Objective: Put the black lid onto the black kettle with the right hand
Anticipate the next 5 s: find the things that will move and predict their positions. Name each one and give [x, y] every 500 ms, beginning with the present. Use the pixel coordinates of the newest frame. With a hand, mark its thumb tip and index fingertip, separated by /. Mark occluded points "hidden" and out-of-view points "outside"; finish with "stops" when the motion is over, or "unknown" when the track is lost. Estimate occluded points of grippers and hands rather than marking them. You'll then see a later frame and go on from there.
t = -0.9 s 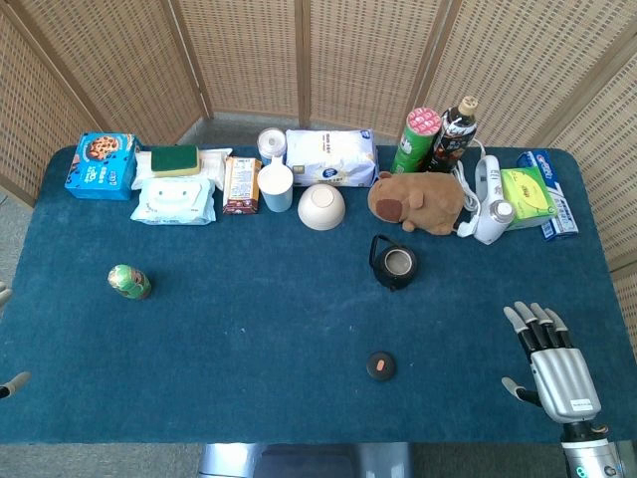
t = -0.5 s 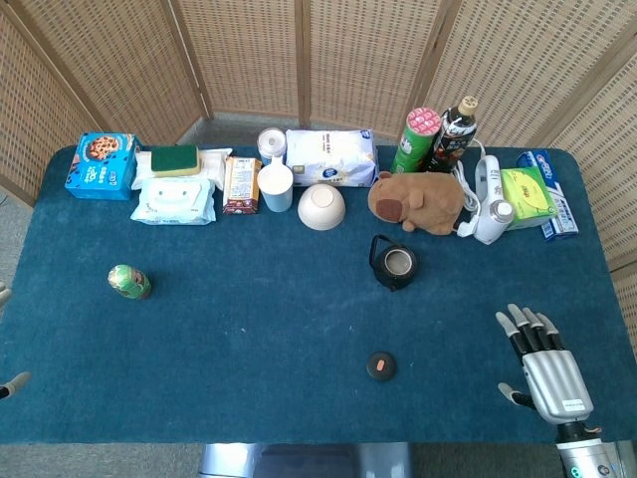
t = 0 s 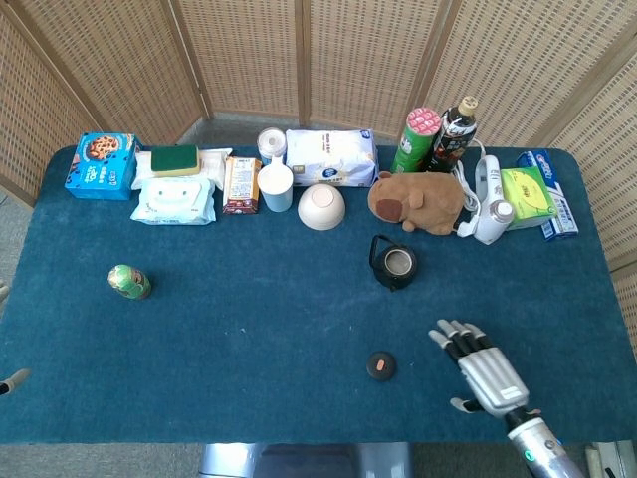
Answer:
black kettle lid: [380, 365] [380, 365] [380, 365] [380, 365] [380, 365] [380, 365] [380, 366] [379, 366] [375, 353] [382, 309] [401, 266]
left robot hand: [30, 371]/[9, 288] [30, 369]/[9, 287] [31, 369]/[13, 287] [31, 369]/[12, 287] [32, 369]/[13, 288] [33, 370]/[15, 288] [34, 371]/[16, 288] [35, 371]/[18, 289] [36, 371]/[19, 289] [37, 371]/[21, 288] [40, 369]/[26, 287]
right robot hand: [451, 400]/[430, 333] [410, 402]/[380, 347] [397, 397]/[368, 345] [392, 392]/[363, 343] [391, 387]/[365, 342] [391, 383]/[369, 345] [390, 380]/[373, 350] [389, 380]/[373, 350] [384, 367]/[368, 336] [389, 325]/[376, 292] [407, 283]/[399, 250]

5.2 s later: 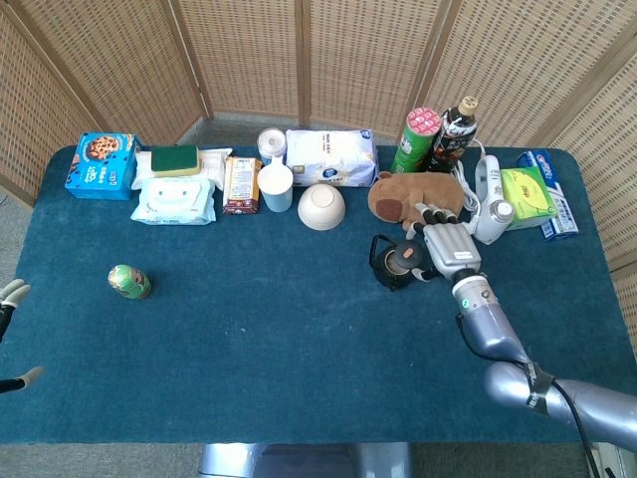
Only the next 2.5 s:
right robot hand: [413, 271]/[407, 238] [407, 271]/[401, 240] [404, 272]/[400, 242] [403, 274]/[399, 239] [405, 274]/[398, 230] [421, 289]/[413, 232]

